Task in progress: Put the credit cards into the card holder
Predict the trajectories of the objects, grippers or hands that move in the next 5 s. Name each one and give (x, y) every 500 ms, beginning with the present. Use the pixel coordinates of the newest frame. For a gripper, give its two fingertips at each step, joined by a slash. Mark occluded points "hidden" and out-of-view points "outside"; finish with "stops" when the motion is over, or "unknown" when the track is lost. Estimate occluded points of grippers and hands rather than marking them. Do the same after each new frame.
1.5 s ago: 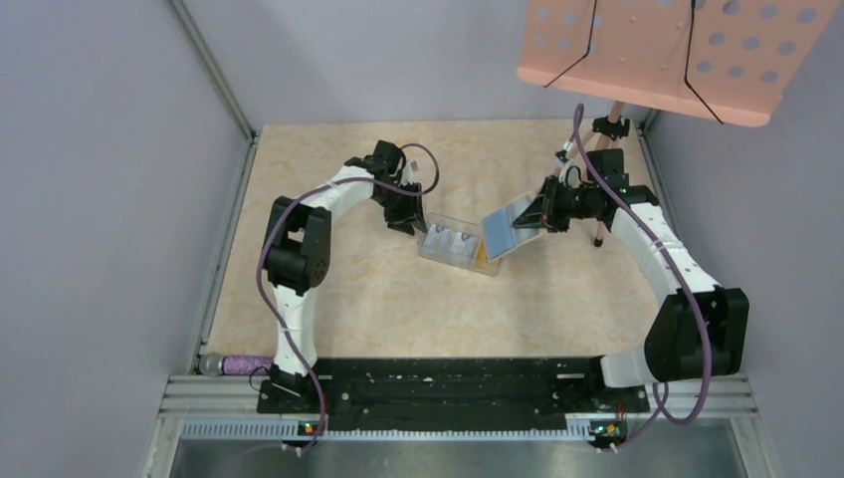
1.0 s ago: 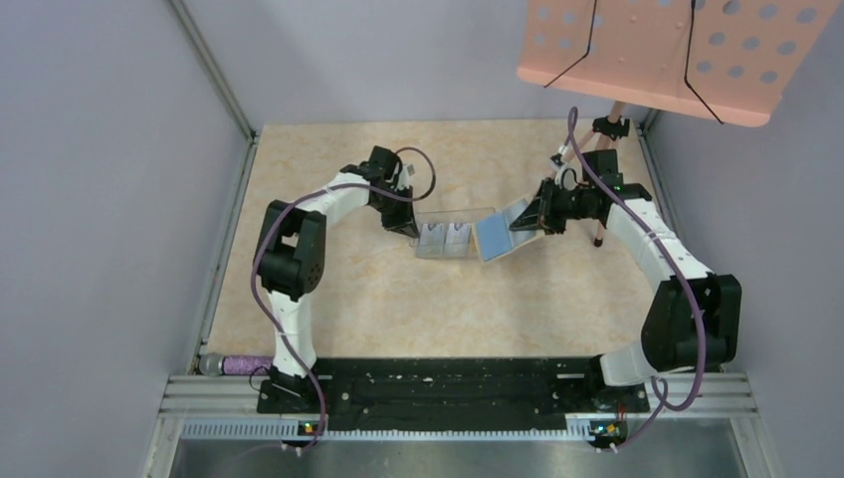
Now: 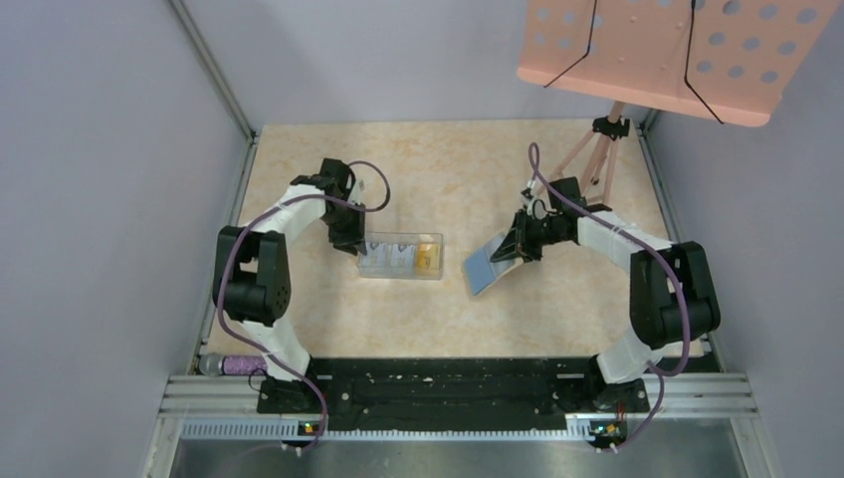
card holder with blue sleeves: (493, 263) (495, 271) (497, 280) stops
robot's left gripper: (357, 253)/(365, 253) (336, 233)/(359, 232) (307, 210)/(346, 205) (347, 209)/(377, 201) (388, 237)/(407, 227) (408, 251)/(423, 245) (413, 256)/(422, 255) stops
robot's right gripper: (492, 259)/(493, 260) (496, 279)/(509, 286) (510, 264)/(537, 270) (487, 234)/(511, 239) (452, 235)/(472, 244) (440, 245)/(451, 250) (443, 248)/(445, 249) stops

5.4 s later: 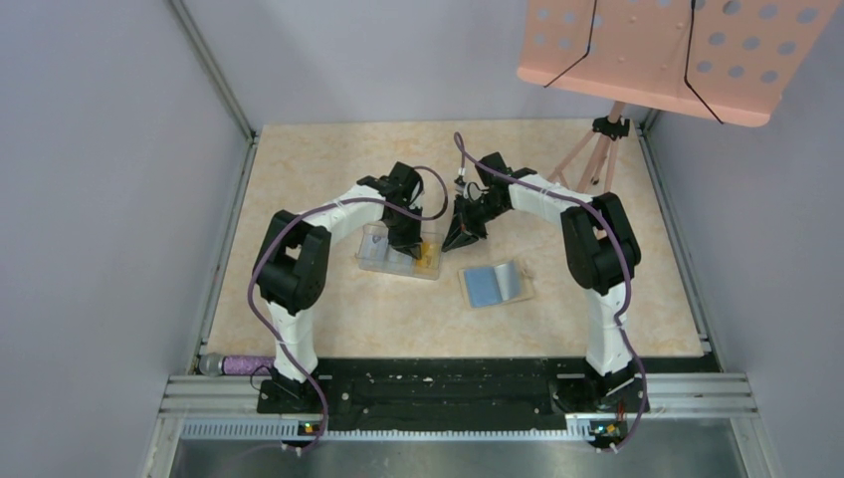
gold credit card: (426, 257) (426, 257) (426, 257) (427, 256) (427, 254) (429, 254) (425, 240) (438, 224) (465, 220) (470, 228) (485, 253)
robot's left gripper: (418, 257)/(420, 257) (418, 259)/(421, 259) (419, 259)/(419, 259) (419, 258)/(419, 258) (424, 252)/(428, 252) (432, 255)/(432, 255) (421, 236)/(421, 236) (440, 231)/(440, 231) (463, 224)/(463, 224) (461, 228)/(462, 227) (457, 259)/(459, 259)
robot's right gripper: (442, 250)/(442, 250) (442, 250)/(442, 250) (442, 250)/(442, 250) (442, 251)/(442, 251) (442, 252)/(442, 252) (442, 252)/(442, 252) (441, 243)/(450, 246) (468, 226)/(481, 234) (471, 223)/(472, 226) (470, 226)/(470, 226) (491, 261)/(491, 261)

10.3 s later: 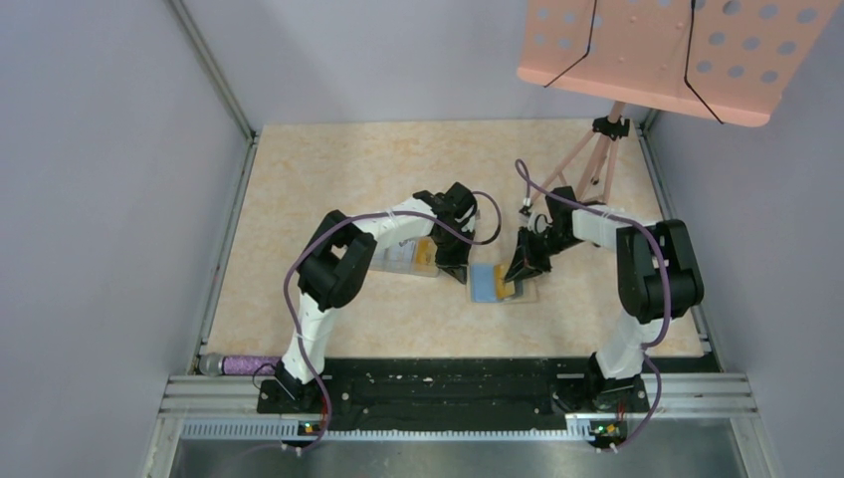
gold credit card: (505, 281) (504, 283) (504, 281) (501, 283) (499, 284) (503, 284) (504, 284) (494, 285) (488, 284) stops
robot's left gripper: (465, 282)/(465, 282) (465, 282)/(465, 282) (465, 282)/(465, 282) (465, 282)/(465, 282) (465, 282)/(465, 282) (465, 282)/(465, 282) (469, 282)/(469, 282) (470, 282)/(470, 282) (469, 280)/(469, 281) (469, 264)/(478, 264) (471, 268)/(481, 266)
robot's right gripper: (506, 280)/(506, 280) (507, 282)/(507, 282) (507, 281)/(507, 281) (504, 283)/(505, 283) (497, 285)/(503, 287) (493, 281)/(514, 285) (495, 276)/(517, 280) (490, 284)/(508, 288) (489, 285)/(495, 286) (492, 283)/(500, 285) (498, 286)/(498, 286)

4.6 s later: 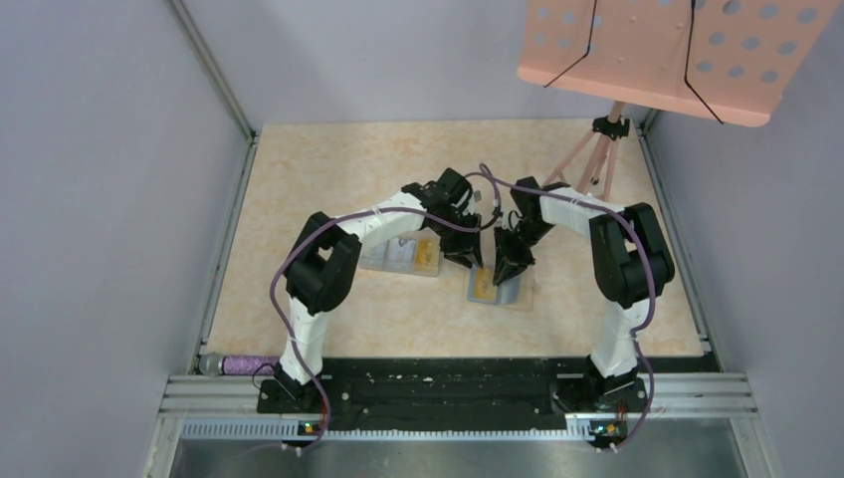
card holder with blue sleeves: (500, 287) (500, 287) (500, 287) (500, 287) (500, 287) (499, 287) (498, 288) (493, 286) (482, 281) (476, 279) (454, 270)
gold credit card: (485, 284) (485, 284) (485, 284) (485, 284) (485, 284) (485, 284) (486, 284) (482, 283) (473, 280) (470, 276) hidden
robot's left gripper: (471, 266)/(481, 265) (473, 268)/(483, 266) (473, 273)/(482, 271) (477, 275)/(482, 273) (473, 278)/(481, 276) (477, 276)/(480, 276) (478, 276)/(484, 275) (483, 273)/(483, 273) (470, 268)/(470, 268) (466, 265)/(466, 265) (452, 258)/(452, 258)
robot's right gripper: (495, 284)/(496, 284) (499, 287)/(499, 287) (500, 290)/(500, 290) (500, 290)/(500, 290) (500, 291)/(500, 291) (500, 291)/(500, 291) (500, 291)/(500, 291) (499, 291)/(500, 291) (496, 278)/(496, 278) (504, 262)/(504, 262) (506, 258)/(506, 258)

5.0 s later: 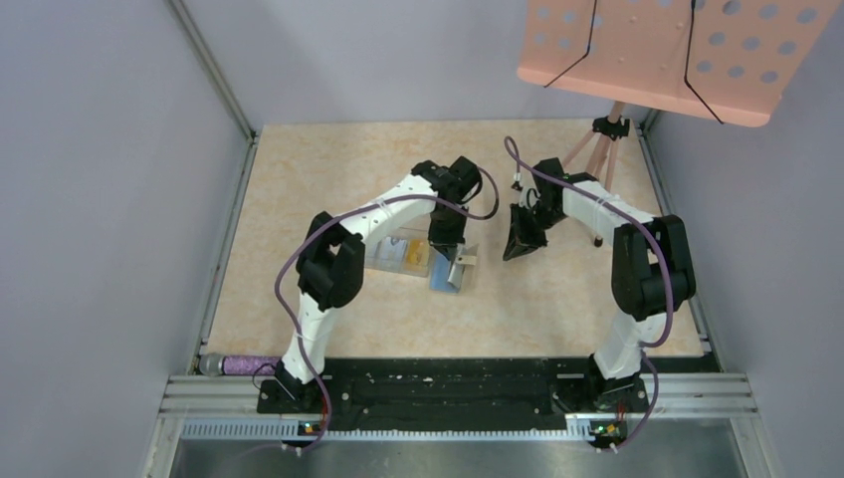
card holder with blue sleeves: (452, 269) (464, 277) stops
robot's left gripper: (451, 259)/(451, 259) (454, 265)/(459, 266) (474, 267)/(481, 267) (492, 266)/(498, 265) (452, 226)/(457, 223) (397, 233)/(403, 230) (407, 251)/(414, 249) (402, 254)/(409, 253) (411, 255)/(411, 255) stops
robot's right gripper: (506, 258)/(506, 258) (506, 260)/(506, 260) (507, 260)/(507, 260) (505, 259)/(505, 259) (482, 249)/(482, 249) (435, 241)/(444, 243) (434, 247)/(443, 250) stops

